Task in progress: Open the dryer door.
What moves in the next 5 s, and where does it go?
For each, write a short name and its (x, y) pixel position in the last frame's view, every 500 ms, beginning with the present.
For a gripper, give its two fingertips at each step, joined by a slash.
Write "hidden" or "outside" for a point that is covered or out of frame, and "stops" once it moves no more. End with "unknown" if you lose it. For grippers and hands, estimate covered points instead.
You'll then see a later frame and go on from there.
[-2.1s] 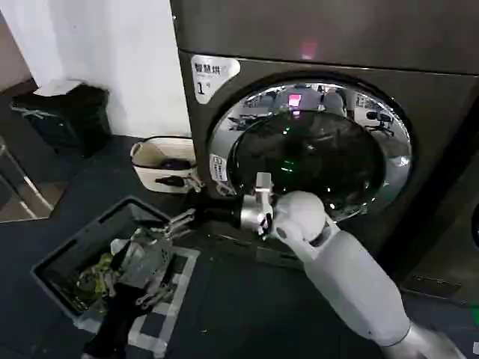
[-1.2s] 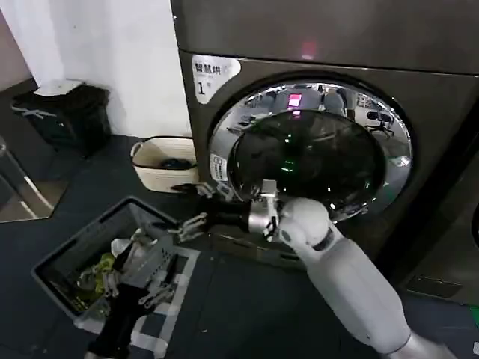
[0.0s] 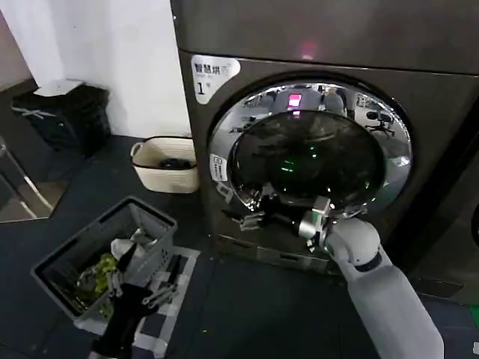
round glass dryer door with chrome rim: (310, 156) (310, 156) (310, 156) (310, 156) (309, 157) (308, 164) (309, 176) (313, 191) (317, 200) stops
left gripper: (137, 242)/(180, 255) (138, 243)/(183, 256) (138, 242)/(183, 254) (139, 241)/(183, 252) (139, 240)/(182, 251) (128, 240)/(171, 248) (114, 235)/(157, 239) (117, 222)/(155, 227) (146, 211)/(176, 223) (177, 209)/(205, 223) (215, 202)/(236, 222)
right gripper: (241, 187)/(222, 211) (252, 184)/(233, 206) (242, 174)/(220, 196) (233, 167)/(209, 191) (226, 171)/(205, 201) (228, 187)/(207, 223) (233, 213)/(219, 260) (237, 246)/(237, 310) (251, 266)/(258, 328) (295, 259)/(291, 316) (360, 238)/(351, 283)

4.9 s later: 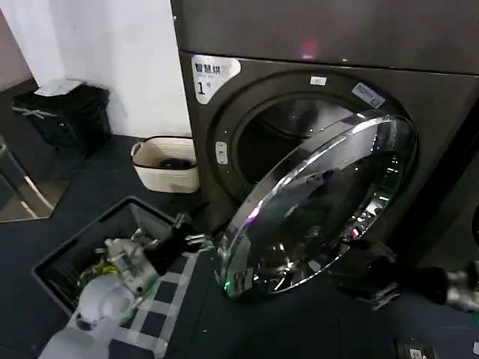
round glass dryer door with chrome rim: (318, 201) (318, 201) (331, 219) (373, 231) (416, 243) (451, 245) (468, 239) (474, 233) stops
left gripper: (208, 203)/(231, 222) (241, 200)/(259, 224) (278, 209)/(290, 238) (322, 227)/(339, 261) (366, 246)/(388, 284) (404, 254)/(431, 295) (427, 245)/(460, 283) (426, 242)/(455, 282) (421, 234)/(451, 273) (416, 219)/(458, 259) (383, 211)/(421, 256)
right gripper: (342, 241)/(335, 287) (433, 227)/(415, 265) outside outside outside outside outside outside outside outside outside

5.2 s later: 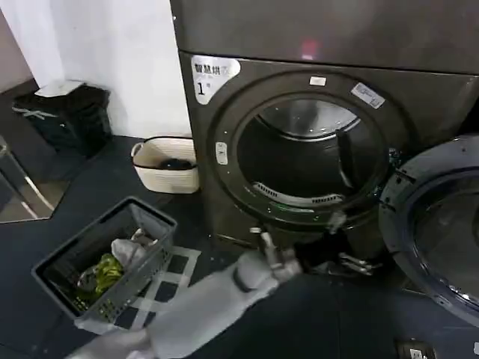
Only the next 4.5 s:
left gripper: (362, 211)/(392, 259) (303, 216)/(322, 257) (245, 221)/(251, 254) (195, 224)/(206, 258) (153, 230)/(165, 265) (125, 236)/(132, 273) (100, 236)/(102, 273) (84, 234)/(83, 271) (79, 235)/(77, 271) (80, 235)/(77, 271)

